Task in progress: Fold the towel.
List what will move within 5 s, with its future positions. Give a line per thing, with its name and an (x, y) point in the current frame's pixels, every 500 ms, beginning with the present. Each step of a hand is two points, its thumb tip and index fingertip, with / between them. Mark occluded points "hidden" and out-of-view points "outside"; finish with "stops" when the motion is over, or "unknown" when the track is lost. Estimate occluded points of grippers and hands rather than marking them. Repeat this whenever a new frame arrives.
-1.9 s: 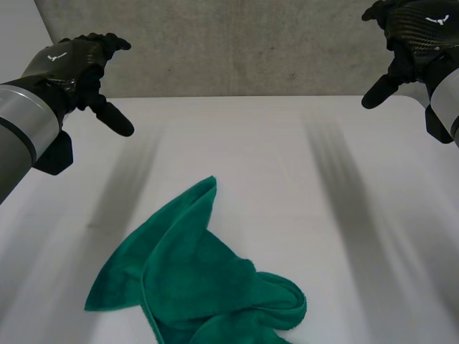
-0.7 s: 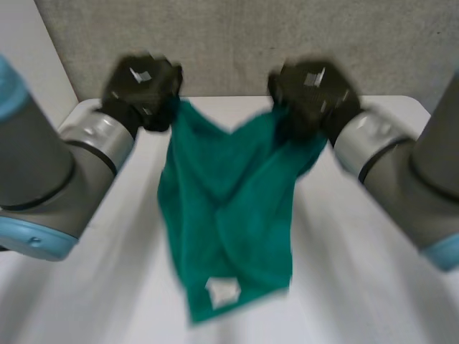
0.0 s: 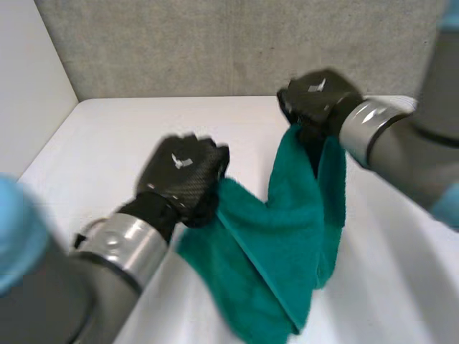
green towel: (273, 236) (269, 251) (268, 251) (282, 242) (296, 233) (319, 204) (265, 79) (265, 160) (262, 192) (260, 191) (257, 189)
left robot hand: (208, 215)/(224, 176) (207, 220)/(221, 168) (167, 204)/(176, 148) (185, 219)/(195, 164) (203, 234)/(213, 181) (248, 234)/(255, 208) (125, 16)/(136, 4) (151, 163)/(157, 143) (152, 204)/(158, 186) (145, 208)/(151, 189) (144, 208)/(150, 190)
right robot hand: (307, 149)/(288, 120) (301, 166)/(281, 112) (296, 290)/(274, 222) (308, 218)/(290, 174) (319, 147)/(307, 125) (361, 100)/(351, 79) (416, 7)/(409, 0) (362, 171)/(350, 147) (360, 236)/(343, 191) (372, 247)/(344, 209) (357, 228)/(338, 199)

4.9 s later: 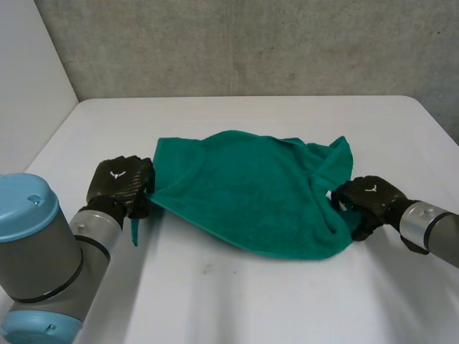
green towel: (258, 191) (251, 179) (260, 149) (266, 94) (262, 109) (259, 218) (266, 212) (269, 202) stops
left robot hand: (145, 209)/(151, 191) (139, 208)/(146, 189) (132, 139)/(138, 121) (112, 66)/(120, 48) (98, 128)/(107, 107) (117, 252)/(128, 226) (140, 196)/(149, 173) (156, 167)/(168, 132) (153, 189)/(167, 136) (145, 223)/(159, 158) (144, 227)/(158, 162)
right robot hand: (356, 238)/(335, 206) (360, 191)/(351, 173) (399, 125)/(390, 103) (433, 50)/(424, 31) (426, 117)/(407, 100) (409, 258)/(379, 229) (383, 203)/(364, 180) (374, 162)/(362, 123) (387, 187)/(373, 140) (399, 226)/(385, 188) (404, 213)/(394, 190)

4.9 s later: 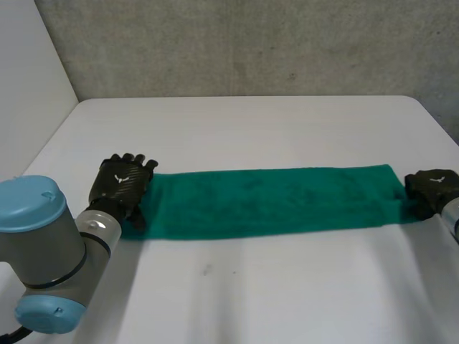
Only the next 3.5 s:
green towel: (269, 203) (264, 207) (260, 212) (251, 214) (239, 214) (236, 217) (234, 220) (232, 220)
left robot hand: (142, 229)/(156, 163) (151, 221)/(165, 155) (159, 214)/(175, 147) (167, 216)/(181, 148) (174, 225)/(184, 156) (210, 226)/(219, 158) (200, 197)/(206, 127) (154, 151)/(157, 73)
right robot hand: (416, 214)/(409, 193) (354, 211)/(336, 177) (293, 209)/(264, 161) (256, 215)/(227, 170) (235, 227)/(214, 195) (258, 222)/(239, 172) (302, 188)/(288, 123) (353, 138)/(348, 63)

